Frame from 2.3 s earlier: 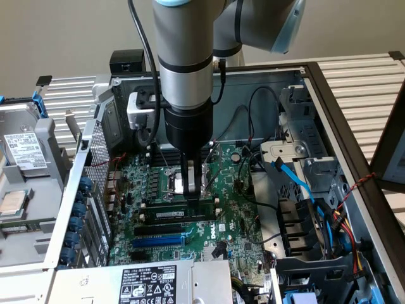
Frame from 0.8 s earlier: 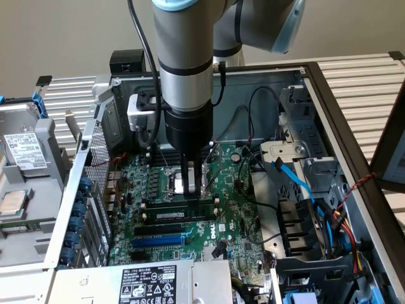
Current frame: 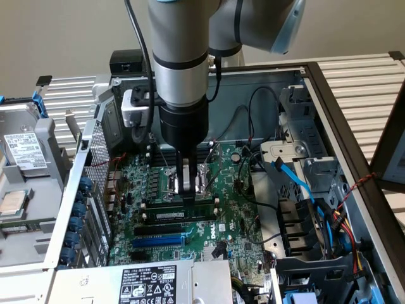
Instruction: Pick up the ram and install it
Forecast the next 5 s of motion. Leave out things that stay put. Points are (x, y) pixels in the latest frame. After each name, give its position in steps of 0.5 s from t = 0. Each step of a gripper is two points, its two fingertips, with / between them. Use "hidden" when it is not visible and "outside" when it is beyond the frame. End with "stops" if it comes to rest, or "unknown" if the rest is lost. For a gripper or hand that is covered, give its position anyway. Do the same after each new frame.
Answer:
black robot gripper: (189, 205)/(189, 202) (180, 208)/(180, 205) (175, 210)/(175, 206) (174, 206)/(174, 203) (176, 204)/(176, 201) (179, 203)/(179, 200) stops

